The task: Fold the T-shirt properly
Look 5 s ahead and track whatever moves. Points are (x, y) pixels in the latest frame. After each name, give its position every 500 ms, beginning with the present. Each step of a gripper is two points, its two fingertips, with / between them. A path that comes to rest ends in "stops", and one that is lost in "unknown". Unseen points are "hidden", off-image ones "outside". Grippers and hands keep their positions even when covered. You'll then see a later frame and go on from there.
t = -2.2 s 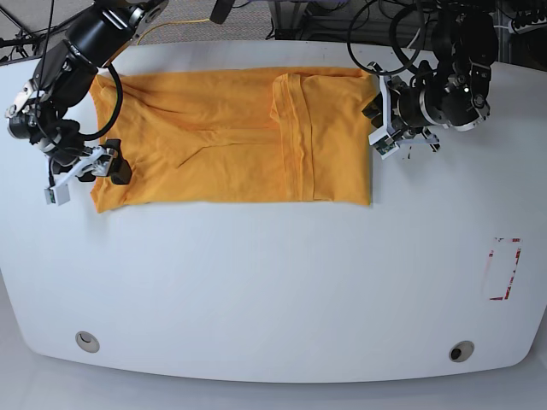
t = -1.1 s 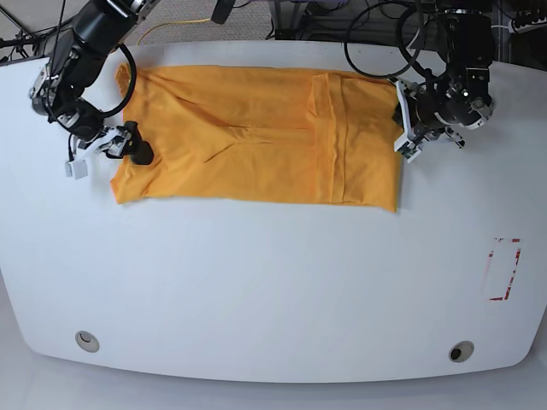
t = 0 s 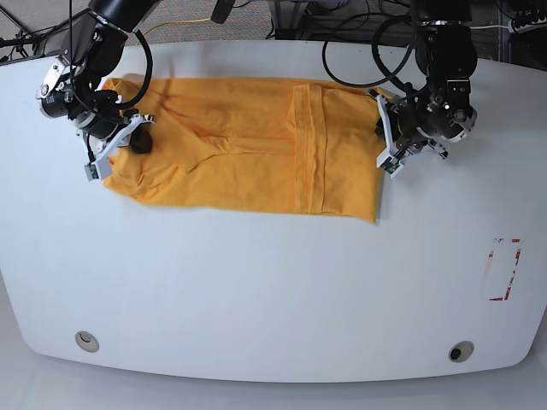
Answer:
orange T-shirt: (247, 146) (219, 186) (235, 186) (249, 186) (258, 186) (267, 185) (269, 185) (269, 185) (275, 184) (284, 182) (291, 180)
robot's left gripper: (386, 143)/(379, 138) (326, 181)/(319, 177) (304, 176)/(297, 171) (306, 175)/(300, 170) (308, 176)/(301, 171) (363, 201)/(346, 191) (429, 186)/(411, 179) (435, 185)/(418, 178) (434, 184)/(417, 178) (434, 184)/(417, 178) (463, 185)/(446, 181)
robot's right gripper: (149, 148)/(147, 148) (145, 198)/(144, 198) (231, 211)/(229, 212) (292, 201)/(264, 221) (262, 195)/(221, 219) (256, 168)/(223, 190) (265, 197)/(228, 214) (267, 192)/(225, 214) (261, 182)/(222, 196) (322, 172)/(284, 199) (361, 147)/(328, 184)

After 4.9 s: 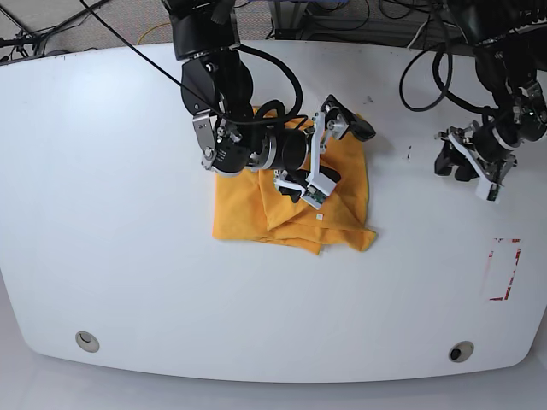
orange T-shirt: (291, 180) (291, 180) (291, 180) (292, 180) (293, 177) (294, 175) (294, 175) (294, 175) (301, 172) (312, 167) (329, 172)
robot's left gripper: (454, 184)/(436, 179) (461, 183)/(443, 178) (461, 182)/(443, 177) (460, 182)/(443, 178) (461, 183)/(443, 178) (433, 187)/(416, 179) (363, 190)/(347, 176) (318, 173)/(311, 166) (316, 147)/(310, 141) (355, 167)/(349, 160) (385, 206)/(379, 200)
robot's right gripper: (368, 143)/(336, 180) (322, 170)/(284, 202) (286, 199)/(247, 221) (323, 183)/(289, 202) (389, 134)/(361, 171) (361, 134)/(330, 171) (254, 213)/(240, 222) (231, 238)/(226, 240) (237, 221)/(232, 224) (243, 165)/(239, 168) (286, 126)/(281, 129)

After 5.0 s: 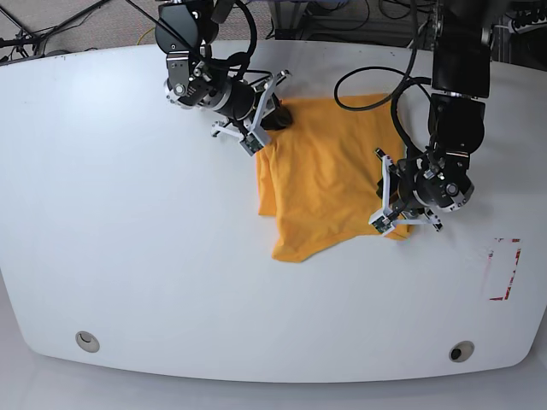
orange T-shirt: (329, 172) (329, 172) (333, 173) (370, 176) (471, 169) (525, 152) stops
robot's left gripper: (385, 206)/(379, 200) (379, 241)/(365, 227) (336, 212)/(306, 204) (373, 192)/(345, 184) (494, 179)/(470, 169) (543, 172)/(521, 161) (501, 198)/(477, 182) (440, 150)/(413, 136) (399, 26)/(374, 13) outside outside
robot's right gripper: (286, 126)/(281, 129) (261, 137)/(256, 141) (240, 150)/(235, 154) (200, 168)/(195, 170) (182, 176)/(177, 179) (183, 163)/(178, 165) (189, 149)/(183, 152) (179, 96)/(173, 97) (184, 12)/(179, 13) outside outside

